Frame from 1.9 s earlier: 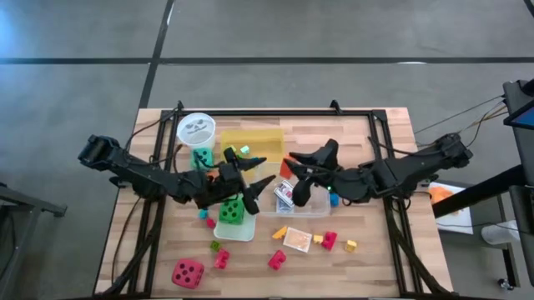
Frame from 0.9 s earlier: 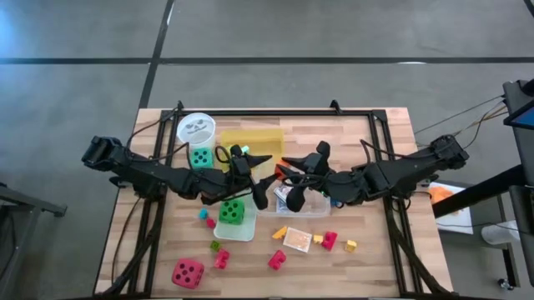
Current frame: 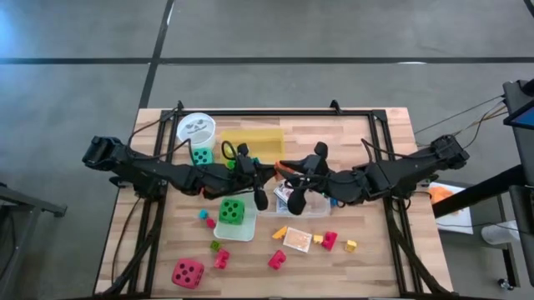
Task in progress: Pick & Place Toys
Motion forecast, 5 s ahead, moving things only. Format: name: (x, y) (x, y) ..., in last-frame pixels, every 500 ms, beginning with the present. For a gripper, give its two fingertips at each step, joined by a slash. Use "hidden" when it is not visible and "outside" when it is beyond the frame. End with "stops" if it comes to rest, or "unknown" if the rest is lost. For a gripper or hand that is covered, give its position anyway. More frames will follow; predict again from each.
orange foam block: (282, 170) (275, 168) (260, 152) hidden hidden hidden hidden hidden hidden hidden hidden
robot's left gripper: (281, 168)/(281, 168) (279, 170)/(279, 170) (257, 146)/(257, 146) (240, 138)/(240, 138) (236, 147)/(236, 147) (233, 146)/(233, 146) (235, 149)/(235, 149) (235, 150)/(235, 150) (233, 148)/(238, 152) (234, 147)/(242, 153) (219, 158)/(227, 166)
robot's right gripper: (276, 170)/(279, 165) (271, 181)/(277, 166) (288, 178)/(299, 160) (304, 199)/(315, 181) (308, 201)/(320, 184) stops

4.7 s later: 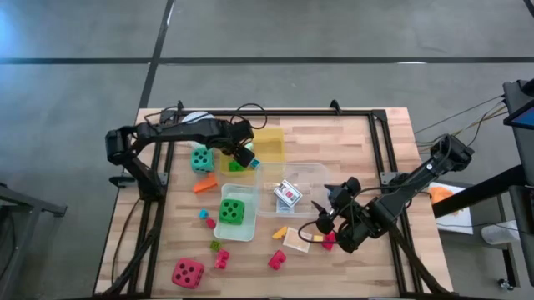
long orange foam block: (205, 183) (205, 183) (205, 183) hidden hidden hidden hidden hidden hidden (218, 171) (227, 144)
robot's left gripper: (232, 147)/(240, 154) (214, 168)/(221, 177) (197, 180)/(205, 188) (194, 184)/(201, 193) (198, 184)/(204, 193) (200, 187)/(204, 193) (203, 190)/(207, 194) (198, 187)/(201, 192) (195, 186)/(198, 192) (206, 173)/(210, 179) (218, 146)/(222, 151)

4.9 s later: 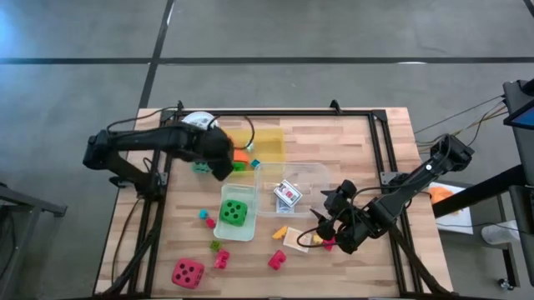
long orange foam block: (227, 144) hidden (251, 138) (248, 145) (245, 150) (243, 153) stops
robot's left gripper: (213, 150)/(218, 155) (230, 140)/(234, 146) (236, 136)/(240, 142) (235, 146)/(238, 151) (232, 153)/(235, 159) (233, 155)/(235, 160) (231, 152)/(237, 164) (227, 151)/(235, 166) (230, 148)/(239, 163) (229, 147)/(238, 164) (215, 152)/(226, 170)

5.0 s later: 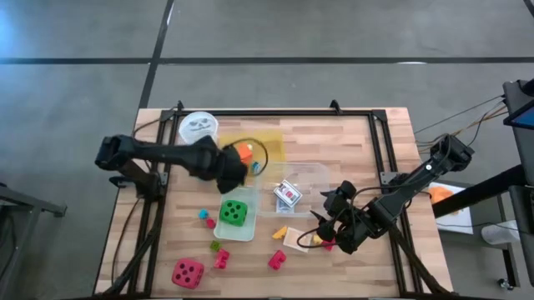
robot's left gripper: (215, 152)/(226, 170) (201, 163)/(210, 181) (193, 198)/(199, 217) (196, 244)/(196, 265) (190, 257)/(187, 279) (190, 257)/(185, 278) (194, 261)/(188, 282) (192, 262)/(188, 282) (195, 262)/(190, 282) (194, 269)/(192, 278) (194, 272)/(192, 280)

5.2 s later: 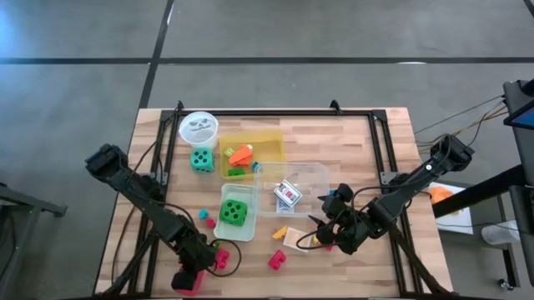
large pink die: (189, 280) (189, 279) (193, 272) (205, 255) (218, 236) (228, 229) (231, 227) (232, 224) stops
large green die: (234, 212) (234, 212) (234, 212) (234, 212) (234, 212) (234, 212) (234, 211) (236, 207) (237, 202) (237, 198) (237, 197)
robot's left gripper: (194, 272)/(192, 280) (195, 271)/(193, 278) (199, 264)/(197, 271) (207, 246)/(206, 252) (216, 229)/(215, 235) (227, 226)/(227, 229) (230, 226)/(229, 230) (231, 222)/(230, 225) stops

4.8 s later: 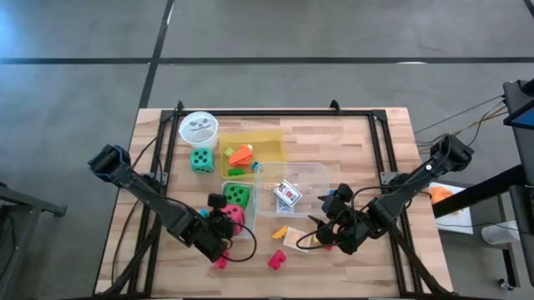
robot's left gripper: (231, 219)/(231, 221) (231, 221)/(231, 224) (232, 222)/(231, 226) (233, 219)/(231, 232) (235, 219)/(233, 236) (234, 227)/(233, 229) (232, 223)/(232, 224) (231, 219)/(231, 219) (229, 224)/(229, 224) (231, 226)/(231, 226) (230, 240)/(232, 248)

